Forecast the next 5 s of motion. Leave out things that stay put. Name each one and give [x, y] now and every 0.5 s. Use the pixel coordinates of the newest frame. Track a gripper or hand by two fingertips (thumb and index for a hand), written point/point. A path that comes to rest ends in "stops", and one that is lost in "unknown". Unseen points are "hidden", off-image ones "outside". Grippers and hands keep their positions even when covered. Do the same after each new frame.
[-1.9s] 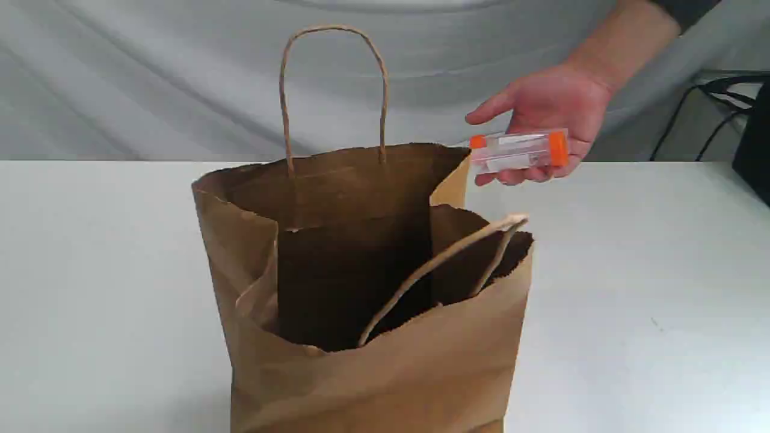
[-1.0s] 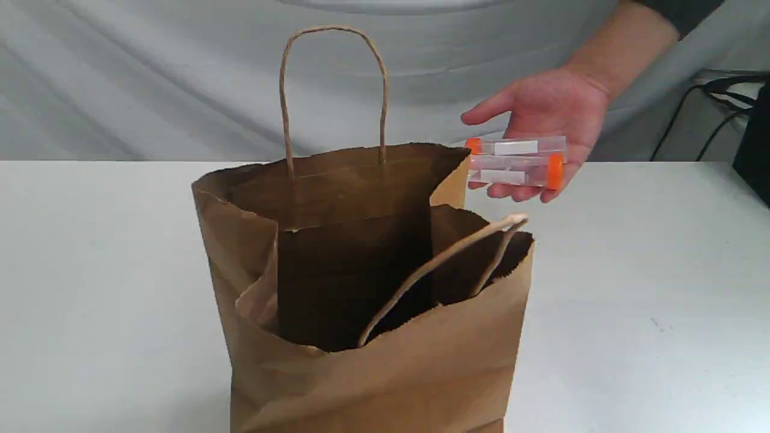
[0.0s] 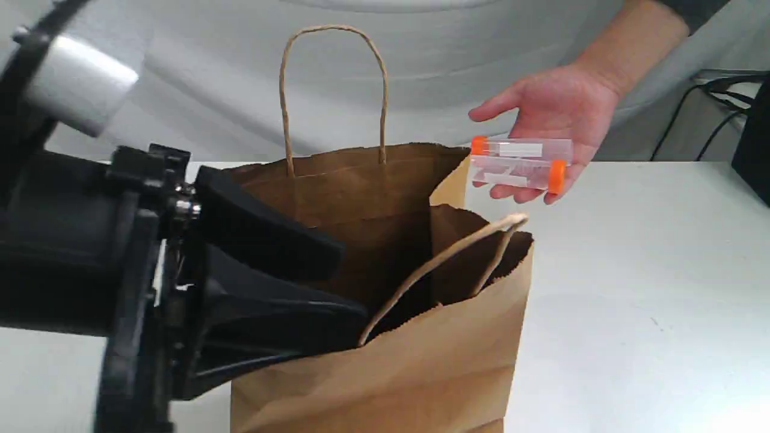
left gripper: [366, 325]/[340, 257] [369, 289]/[333, 212] [358, 287]/[316, 197] [386, 329]/[342, 241] [432, 319]/[385, 244] [432, 262]/[416, 238] [435, 258]/[427, 246] stops
right gripper: outside outside outside outside outside outside outside outside [550, 10]/[557, 12] [470, 106]/[480, 113] [421, 154]/[434, 158]

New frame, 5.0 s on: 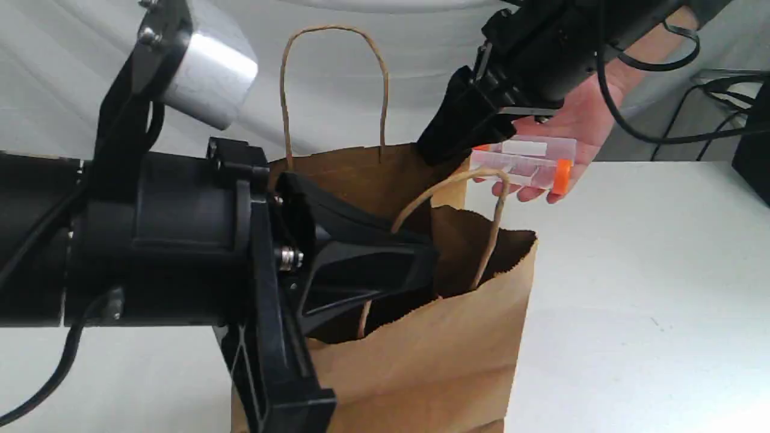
brown paper bag: [368, 302] [371, 300] [337, 271] [302, 233] [262, 257] [276, 274] [287, 273] [305, 266] [348, 241] [379, 230] [384, 236]
clear tube with orange cap: [521, 172] [519, 170] [498, 154] [461, 100] [416, 20] [415, 12] hidden hidden hidden hidden hidden
clear tube with orange cap: [523, 148] [521, 146] [503, 129] [467, 80] [419, 5] hidden hidden hidden hidden hidden hidden
left gripper: [437, 261]/[428, 248] [439, 261]/[431, 248] [437, 233]/[430, 221] [448, 156]/[441, 146] [453, 99]/[446, 88] [443, 101]/[437, 90] [439, 106]/[433, 95] [430, 123]/[424, 111] [417, 167]/[411, 155] [421, 192]/[415, 181] [431, 222]/[418, 207]
right gripper: [421, 154]/[434, 158] [422, 162]/[433, 165] [398, 121]/[408, 124] [431, 100]/[439, 103] [420, 147]/[428, 151] [415, 161]/[423, 164] [421, 159]/[430, 163] [431, 150]/[440, 154] [452, 117]/[461, 121] [463, 97]/[472, 100] [458, 104]/[468, 106]
human hand: [470, 112]/[474, 180] [469, 111]/[472, 179] [452, 91]/[452, 160] [423, 43]/[425, 109] [370, 0]/[367, 37] [377, 8]/[382, 31] [515, 51]/[527, 64] [654, 101]/[672, 108] [730, 144]/[748, 153] outside outside

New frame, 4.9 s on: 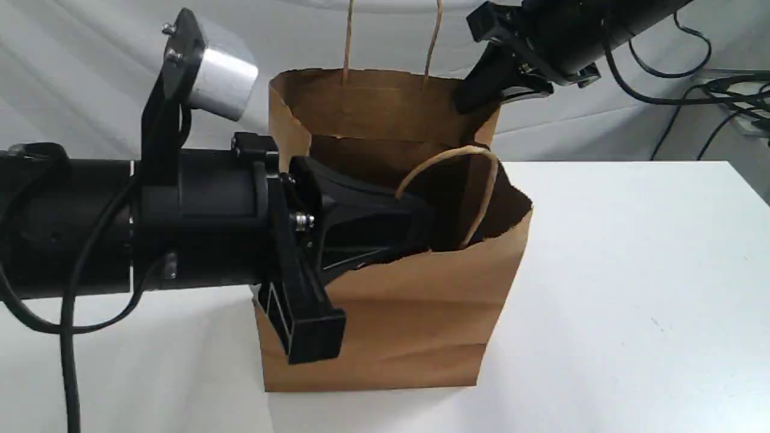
brown paper bag: [387, 236] [369, 237] [362, 240] [367, 244] [370, 249] stops
left gripper: [432, 226]/[425, 214] [426, 204]/[392, 177] [417, 180]/[366, 144] [370, 107]/[308, 73] [299, 29]/[246, 11] [273, 13]/[225, 0] [238, 5]/[194, 0] outside outside outside outside
right gripper: [458, 103]/[468, 106] [457, 106]/[467, 109] [459, 111]/[469, 113] [465, 117]/[474, 118] [458, 118]/[485, 127] [458, 110]/[487, 124] [494, 74]/[525, 82] outside [688, 26]/[700, 22] [685, 75]/[697, 67] [685, 117]/[697, 107]

